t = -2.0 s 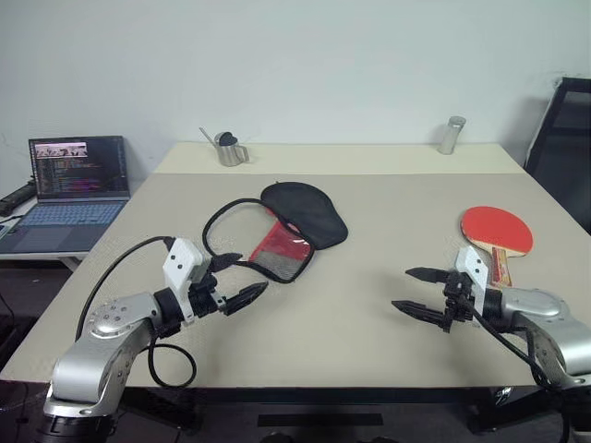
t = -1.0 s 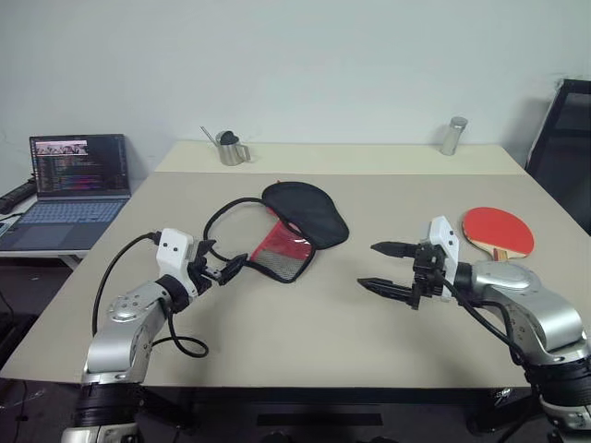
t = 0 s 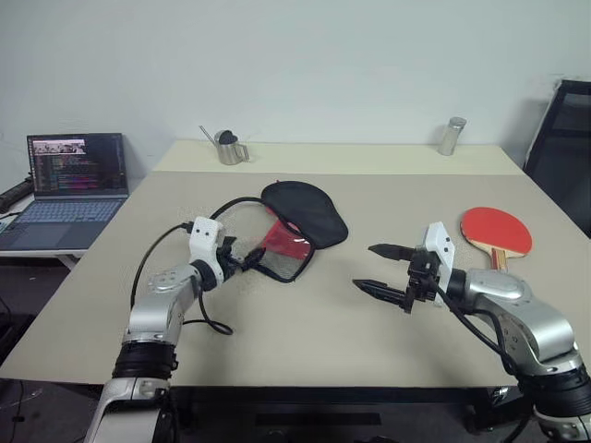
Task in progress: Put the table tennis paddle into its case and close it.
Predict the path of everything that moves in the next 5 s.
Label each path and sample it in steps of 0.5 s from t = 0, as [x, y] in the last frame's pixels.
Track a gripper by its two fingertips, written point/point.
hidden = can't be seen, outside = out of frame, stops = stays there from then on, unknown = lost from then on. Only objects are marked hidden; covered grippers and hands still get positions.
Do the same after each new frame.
red and black paddle case: [277, 228] [277, 228] [277, 228] [277, 228] [274, 228] [271, 229] [271, 228] [284, 219] [319, 224] [343, 229] [325, 228]
white duck zipper charm: hidden hidden hidden hidden hidden hidden hidden [279, 213] [286, 216] [292, 214] [288, 210]
left gripper: [236, 238]/[266, 248] [229, 240]/[259, 247] [220, 240]/[251, 243] [214, 240]/[245, 242] [213, 234]/[243, 238] [212, 227]/[241, 235] [217, 224]/[246, 234] [240, 221]/[267, 234] [268, 221]/[292, 237] [280, 222]/[302, 239] [270, 218]/[293, 234]
right gripper: [368, 248]/[352, 281] [359, 247]/[342, 277] [350, 247]/[332, 275] [344, 246]/[323, 270] [327, 241]/[311, 263] [311, 236]/[298, 255] [301, 238]/[296, 246] [319, 222]/[315, 229] [357, 232]/[354, 239] [378, 236]/[374, 244] [343, 242]/[338, 247]

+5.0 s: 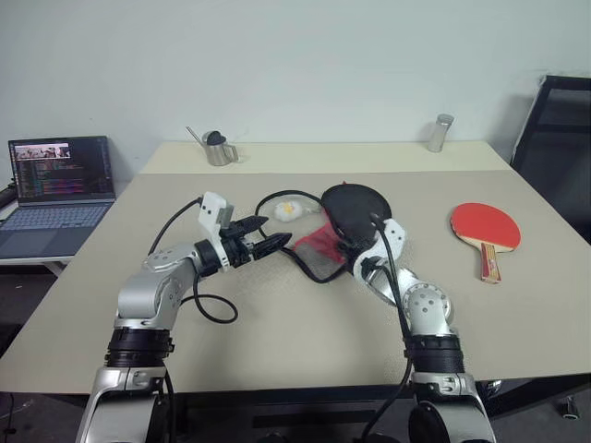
red and black paddle case: [325, 228] [307, 228] [306, 229] [304, 230] [305, 229] [307, 226] [323, 235] [338, 242] [343, 244] stops
left gripper: [270, 218]/[293, 234] [265, 217]/[289, 234] [253, 218]/[276, 238] [241, 220]/[263, 243] [240, 221]/[261, 245] [249, 225]/[269, 249] [268, 231]/[286, 257] [279, 233]/[296, 261] [285, 231]/[301, 259] stops
right gripper: [343, 242]/[338, 247] [275, 243]/[272, 250] [300, 243]/[295, 251] [324, 244]/[319, 251] [338, 242]/[332, 249] [348, 236]/[344, 245] [369, 246]/[364, 253] [388, 254]/[384, 259] [392, 255]/[389, 261] [391, 251]/[384, 260] [424, 242]/[412, 255]

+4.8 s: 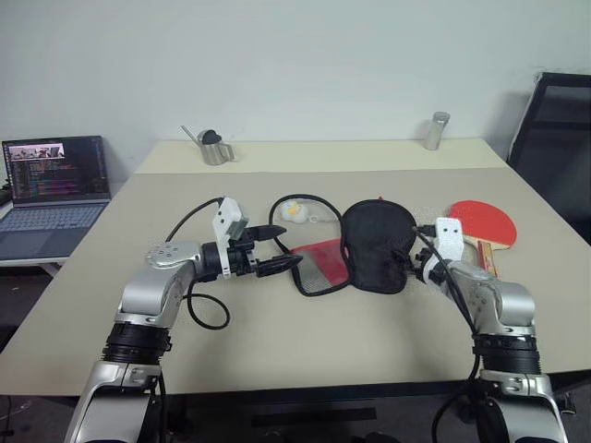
red table tennis paddle: [483, 233] [483, 233] [477, 231] [470, 230] [428, 192] [381, 221] [380, 230] [381, 235] [383, 235] stops
red and black paddle case: [344, 245] [344, 245] [344, 245] [344, 245] [344, 245] [344, 245] [344, 245] [344, 245] [344, 245] [348, 244] [371, 239]
left gripper: [287, 230]/[304, 258] [292, 232]/[308, 261] [294, 234]/[309, 263] [294, 234]/[309, 263] [288, 238]/[304, 266] [288, 239]/[305, 267] [288, 240]/[304, 267] [271, 235]/[290, 260] [249, 229]/[271, 250] [268, 230]/[289, 251] [326, 210]/[345, 236]
right gripper: [403, 242]/[392, 257] [456, 242]/[444, 253] [477, 245]/[465, 253] [477, 249]/[467, 254] [438, 222]/[428, 227] [392, 247]/[383, 251] [390, 253]/[380, 257] [398, 235]/[378, 245] [399, 205]/[372, 230] [383, 208]/[364, 241] [397, 206]/[376, 239]

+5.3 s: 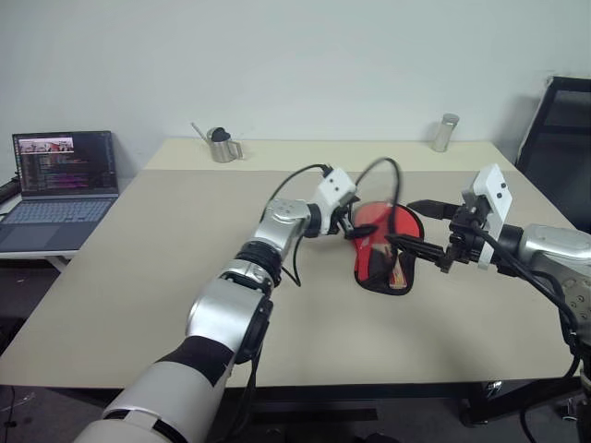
red table tennis paddle: [388, 236] [383, 235] [383, 235] [383, 235] [378, 234] [354, 239] [318, 258] [325, 285] [320, 293] [321, 297] [321, 300]
red and black paddle case: [385, 236] [382, 244] [380, 244] [380, 244] [377, 242] [354, 245] [318, 266] [327, 296] [321, 305] [322, 308] [321, 312]
white duck zipper charm: hidden [296, 210] [297, 212] [297, 212] [295, 213] [283, 215] [277, 219] [279, 228] [275, 231] stops
left gripper: [360, 198]/[379, 227] [356, 211]/[372, 241] [312, 209]/[327, 238] [309, 205]/[325, 234] [308, 209]/[324, 240] [262, 263]/[271, 296] [265, 281]/[272, 319] [259, 283]/[265, 321] [259, 289]/[262, 327] [260, 292]/[263, 331] [262, 293]/[265, 332]
right gripper: [406, 205]/[384, 237] [431, 223]/[405, 245] [433, 250]/[404, 254] [423, 247]/[394, 252] [393, 250]/[388, 257] [370, 253]/[365, 259] [340, 270]/[336, 277] [348, 300]/[344, 307] [336, 312]/[332, 317] [338, 315]/[334, 320] [339, 318]/[334, 324]

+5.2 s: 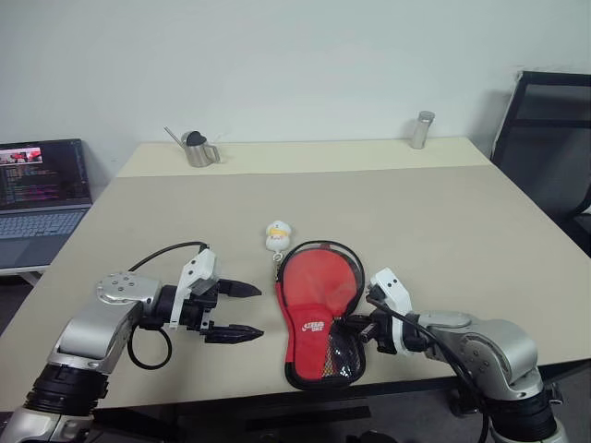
white duck zipper charm: [278, 235] [279, 238] [281, 238] [282, 238] [282, 238] [281, 236] [281, 236] [268, 236] [266, 224] [288, 224] [310, 224]
left gripper: [262, 293]/[265, 332] [265, 293]/[268, 332] [268, 290]/[272, 329] [257, 252]/[272, 281] [263, 226]/[285, 244] [274, 235]/[295, 247] [276, 235]/[290, 243] [262, 237]/[275, 242] [260, 226]/[273, 232] [283, 225]/[292, 234] [305, 223]/[312, 236]
right gripper: [339, 319]/[334, 325] [342, 320]/[334, 329] [359, 293]/[340, 313] [349, 281]/[326, 307] [336, 279]/[313, 305] [333, 276]/[309, 302] [330, 267]/[303, 290] [321, 271]/[296, 294] [308, 280]/[287, 302] stops

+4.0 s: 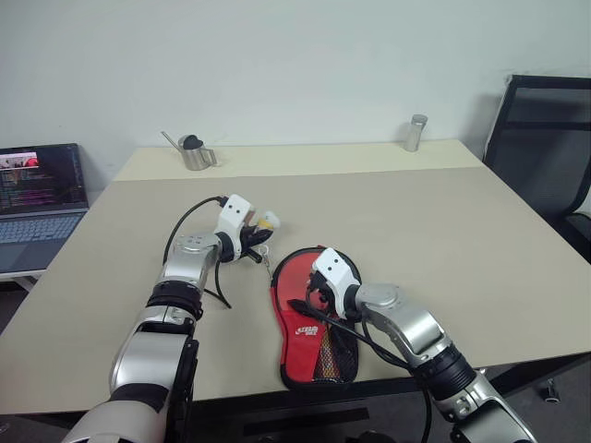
white duck zipper charm: [266, 224] [288, 224] [310, 224] [332, 223] [345, 219] [370, 224] hidden hidden hidden [366, 237] [365, 237]
left gripper: [260, 226]/[273, 232] [283, 225]/[292, 234] [305, 223]/[312, 236] [328, 221]/[331, 236] [341, 218]/[344, 233] [366, 222]/[362, 238] [372, 219]/[366, 246] [378, 215]/[370, 253] [349, 219]/[350, 258] [306, 227]/[315, 261] [297, 245]/[308, 281]
right gripper: [308, 280]/[287, 302] [308, 280]/[287, 302] [308, 281]/[287, 302] [308, 281]/[287, 302] [307, 285]/[284, 304] [307, 286]/[284, 305] [305, 287]/[283, 306] [303, 288]/[281, 308] [312, 278]/[290, 301] [328, 262]/[305, 288] [355, 249]/[336, 277]

